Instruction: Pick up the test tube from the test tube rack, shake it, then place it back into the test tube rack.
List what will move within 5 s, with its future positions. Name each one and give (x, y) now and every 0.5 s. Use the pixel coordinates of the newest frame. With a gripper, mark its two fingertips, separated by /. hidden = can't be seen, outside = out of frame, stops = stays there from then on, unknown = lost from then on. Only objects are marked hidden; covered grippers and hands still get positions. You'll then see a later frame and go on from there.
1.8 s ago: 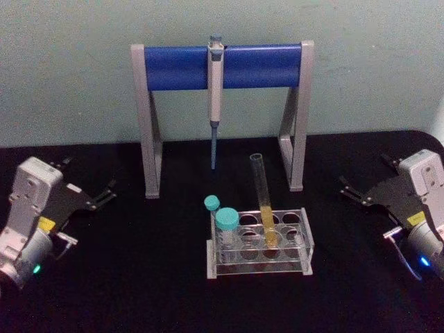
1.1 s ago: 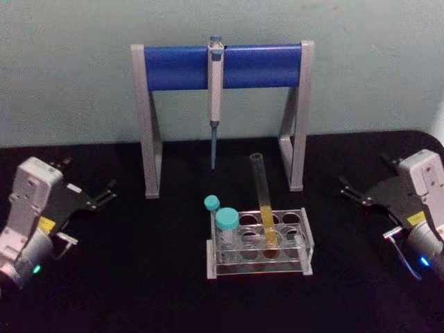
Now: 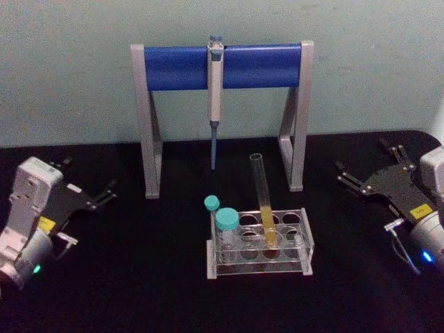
robot's right gripper: (340, 162)/(382, 140) (302, 160)/(340, 131) (266, 173)/(298, 142) (256, 181)/(287, 153) (252, 185)/(282, 158) (248, 187)/(277, 160) (247, 188)/(276, 160) (247, 188)/(276, 160) (252, 182)/(270, 164) (259, 177)/(266, 170) (259, 177)/(266, 170)

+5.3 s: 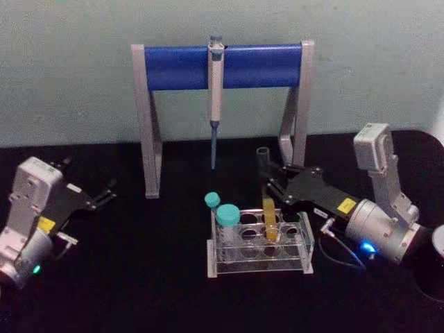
glass test tube with yellow liquid: (267, 195) (278, 167) (280, 147) (274, 141) (276, 155) (307, 171) (308, 146) (292, 154) (300, 174) (309, 163) (290, 148)
robot's right gripper: (264, 170)/(271, 164) (278, 144)/(286, 137) (290, 119)/(299, 112) (276, 118)/(284, 110) (278, 141)/(284, 132) (309, 151)/(316, 142) (316, 122)/(326, 115) (297, 127)/(304, 120) (302, 158)/(307, 149) (315, 145)/(323, 136) (287, 125)/(295, 117)

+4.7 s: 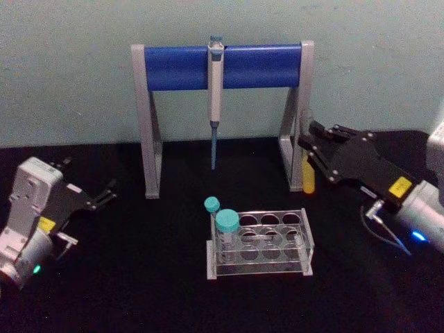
glass test tube with yellow liquid: (307, 151) (278, 146) (296, 167) (314, 146) (285, 144) (288, 162) (283, 170) (279, 176) (276, 181) (273, 187) (271, 193)
robot's right gripper: (304, 133)/(313, 124) (282, 126)/(289, 118) (302, 144)/(309, 136) (317, 125)/(325, 117) (293, 123)/(301, 116) (294, 140)/(301, 132) (287, 149)/(294, 141) (283, 155)/(290, 147) (278, 161)/(284, 153) (274, 166)/(281, 159) (270, 173)/(276, 166)

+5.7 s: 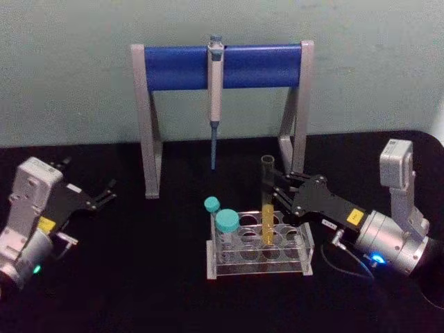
robot's right gripper: (267, 179)/(273, 172) (265, 183)/(271, 175) (265, 183)/(271, 176) (265, 183)/(271, 176) (259, 187)/(273, 171) (255, 194)/(280, 165) (278, 155)/(310, 128) (322, 157)/(361, 141) (322, 182)/(359, 169) stops

